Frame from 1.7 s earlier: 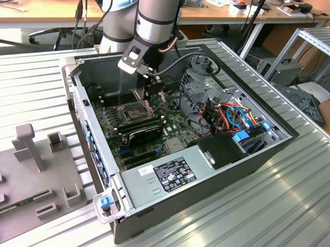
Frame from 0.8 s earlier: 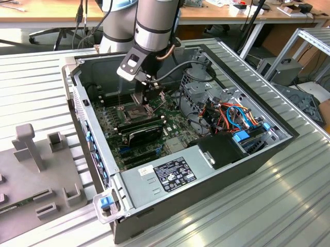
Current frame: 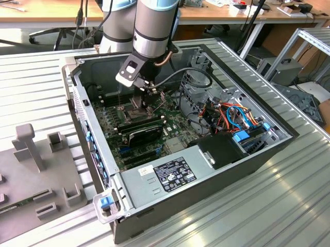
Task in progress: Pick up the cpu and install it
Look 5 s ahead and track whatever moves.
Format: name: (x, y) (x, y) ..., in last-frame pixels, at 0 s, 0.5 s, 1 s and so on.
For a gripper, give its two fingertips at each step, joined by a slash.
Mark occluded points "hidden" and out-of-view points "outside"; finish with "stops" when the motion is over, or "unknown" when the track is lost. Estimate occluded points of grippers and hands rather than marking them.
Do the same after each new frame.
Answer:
gripper: (144, 106)/(138, 96) (143, 108)/(137, 98) (143, 109)/(137, 99) (142, 111)/(136, 100) (142, 112)/(136, 101) stops

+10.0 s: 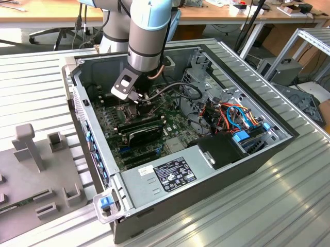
gripper: (139, 115)/(133, 105) (139, 115)/(133, 105) (139, 115)/(133, 104) (139, 114)/(133, 104) (139, 115)/(133, 104) (139, 115)/(133, 105) (139, 115)/(133, 105) (140, 116)/(133, 103) (140, 115)/(133, 101) (141, 112)/(133, 99) (141, 107)/(134, 93)

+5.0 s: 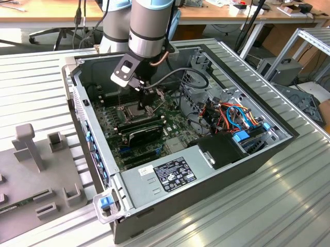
gripper: (141, 107)/(134, 93) (141, 107)/(134, 93) (142, 107)/(134, 94) (142, 107)/(134, 94) (139, 104)/(136, 98) (137, 101)/(137, 101) (137, 101)/(137, 101) (137, 103)/(137, 103) (137, 106)/(137, 106) (137, 108)/(137, 108) (137, 109)/(137, 109)

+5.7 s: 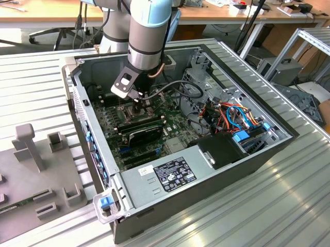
gripper: (137, 110)/(137, 110) (137, 109)/(137, 109) (138, 105)/(137, 105) (138, 101)/(138, 101) (139, 97)/(139, 97) (139, 96)/(139, 96) (139, 96)/(139, 96) (139, 96)/(139, 96) (140, 96)/(140, 96) (141, 95)/(141, 95) (143, 95)/(143, 95)

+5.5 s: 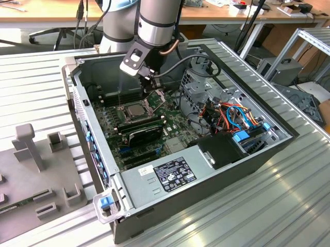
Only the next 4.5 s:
gripper: (145, 95)/(145, 95) (146, 95)/(146, 94) (148, 94)/(148, 94) (149, 93)/(149, 93) (149, 93)/(149, 93) (151, 93)/(151, 93) (152, 93)/(152, 92) (155, 92)/(155, 92) (157, 91)/(157, 91) (161, 91)/(161, 91)

